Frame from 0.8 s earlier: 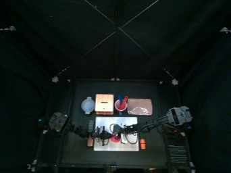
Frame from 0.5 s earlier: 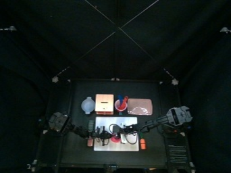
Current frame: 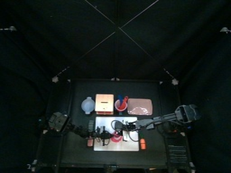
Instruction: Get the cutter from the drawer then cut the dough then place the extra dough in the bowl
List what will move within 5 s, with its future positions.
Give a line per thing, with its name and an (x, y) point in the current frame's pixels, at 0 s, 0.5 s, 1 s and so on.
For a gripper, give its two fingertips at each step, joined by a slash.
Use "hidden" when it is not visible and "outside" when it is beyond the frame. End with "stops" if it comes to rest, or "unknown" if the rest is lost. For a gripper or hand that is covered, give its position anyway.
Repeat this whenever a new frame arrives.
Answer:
round red dough cutter: (117, 134) (127, 130) (128, 130) (130, 130) stops
robot's left gripper: (113, 135)/(112, 139) (113, 135)/(112, 138) (112, 133)/(112, 136) (112, 131)/(112, 134) (113, 129)/(113, 133) (112, 126)/(112, 134) (114, 127)/(114, 135) (113, 126)/(113, 133) (114, 127)/(114, 134) (114, 129)/(114, 135) (114, 131)/(113, 136)
robot's right gripper: (116, 135)/(116, 133) (125, 131)/(125, 129) (130, 130)/(130, 129) (130, 131)/(130, 129) (128, 134)/(128, 126) (126, 133)/(127, 126) (126, 133)/(127, 126) (127, 134)/(128, 126) stops

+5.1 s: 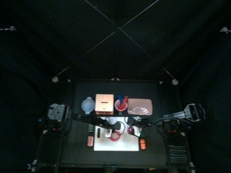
pink dough ring: (115, 135) (115, 135) (111, 129) (103, 116) (94, 103) (89, 102) (88, 104) stops
robot's left gripper: (114, 131)/(113, 136) (115, 131)/(114, 136) (114, 127)/(113, 132) (109, 113)/(109, 118) (97, 99)/(98, 104) (88, 99)/(89, 103) (88, 102)/(90, 106) (89, 100)/(91, 106) (91, 100)/(93, 106) (96, 107)/(97, 115) (96, 112)/(96, 120)
robot's right gripper: (128, 134)/(129, 126) (128, 134)/(129, 126) (129, 134)/(129, 126) (129, 134)/(129, 126) (129, 133)/(129, 126) (129, 133)/(129, 126) (129, 133)/(129, 126) (129, 133)/(129, 126) (127, 133)/(128, 125) (123, 129)/(123, 121) (123, 124)/(123, 116)

